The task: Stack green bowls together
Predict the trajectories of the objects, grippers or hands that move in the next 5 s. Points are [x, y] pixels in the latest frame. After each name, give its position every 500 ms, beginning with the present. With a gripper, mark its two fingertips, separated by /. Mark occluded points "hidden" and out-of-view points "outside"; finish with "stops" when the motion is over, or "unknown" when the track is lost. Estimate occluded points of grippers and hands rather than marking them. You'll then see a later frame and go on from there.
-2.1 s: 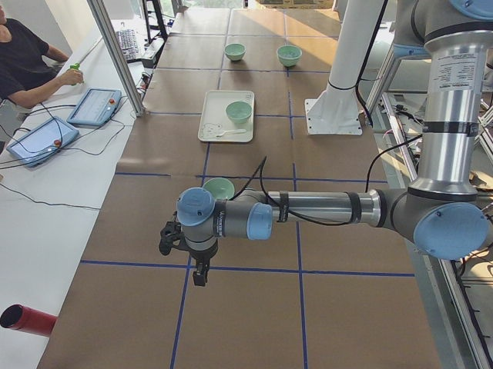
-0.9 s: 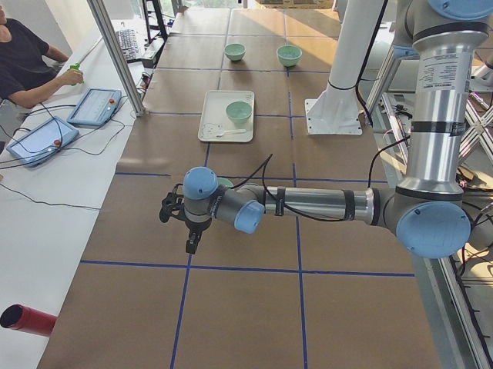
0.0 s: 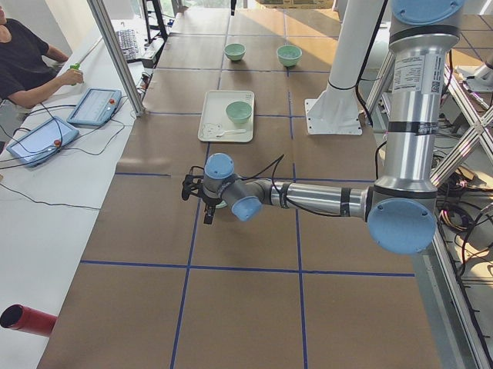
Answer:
green bowl: [216, 196] [216, 196] [215, 191] [212, 178] [209, 164] [206, 151] [203, 140] [201, 129] [210, 120] [218, 114] [225, 111]
robot's left gripper: [207, 220]/[211, 199] [212, 216]/[216, 197] [215, 215]/[218, 201] [217, 204]/[218, 203] [216, 186]/[216, 184] [210, 164]/[210, 163] [205, 149]/[205, 148] [204, 144]/[204, 143] [211, 133]/[211, 132] [221, 123]/[220, 122] [232, 116]/[232, 116]
robot's right gripper: [234, 17]/[235, 12] [231, 22]/[232, 17] [230, 25]/[231, 20] [230, 27]/[232, 21] [231, 33]/[232, 27] [231, 45]/[232, 38] [232, 49]/[233, 43] [234, 50]/[234, 48] [235, 50]/[235, 49] [233, 46]/[233, 46] [231, 45]/[231, 45]

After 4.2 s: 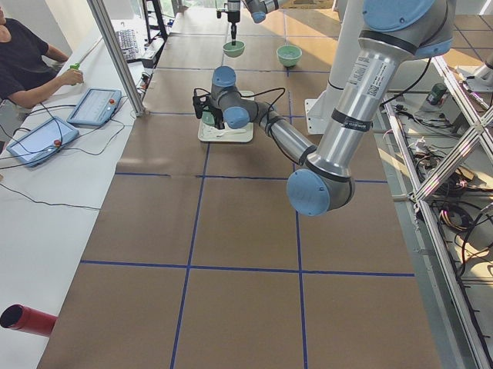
green bowl: [214, 116] [222, 113] [229, 109] [236, 106] [238, 110] stops
green bowl: [233, 49] [232, 48] [231, 48] [230, 47] [230, 47] [223, 53] hidden hidden [239, 106] stops
robot's left gripper: [216, 128]/[216, 127] [227, 118]/[227, 117] [236, 116]/[236, 116] [239, 114]/[239, 113] [242, 119]/[240, 110] [235, 119]/[233, 104] [219, 121]/[220, 106] [207, 130]/[210, 114] [203, 133]/[207, 118] stops
robot's right gripper: [235, 47]/[235, 47] [232, 45]/[232, 45] [231, 45]/[231, 45] [231, 45]/[231, 45] [231, 45]/[231, 45] [225, 47]/[225, 47] [225, 65]/[225, 65] [231, 83]/[231, 83] [238, 95]/[238, 95] stops

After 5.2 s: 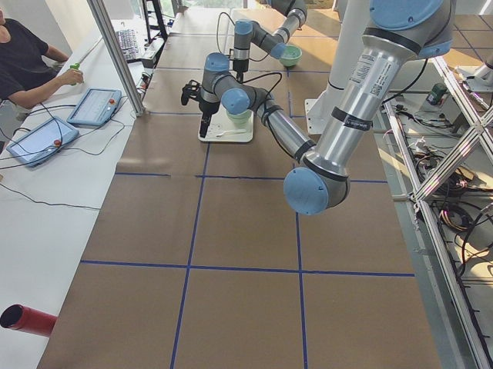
robot's left gripper: [203, 137]/[207, 121] [203, 139]/[207, 124] [196, 152]/[203, 137] [183, 185]/[195, 168] [179, 219]/[193, 199] [191, 243]/[204, 220] [197, 264]/[207, 238] [203, 272]/[212, 245] stops
robot's right gripper: [238, 98]/[238, 95] [235, 92]/[236, 86] [236, 73]/[236, 65] [235, 47]/[233, 39] [240, 22]/[236, 16] [245, 12]/[243, 7] [245, 9]/[244, 4] stops

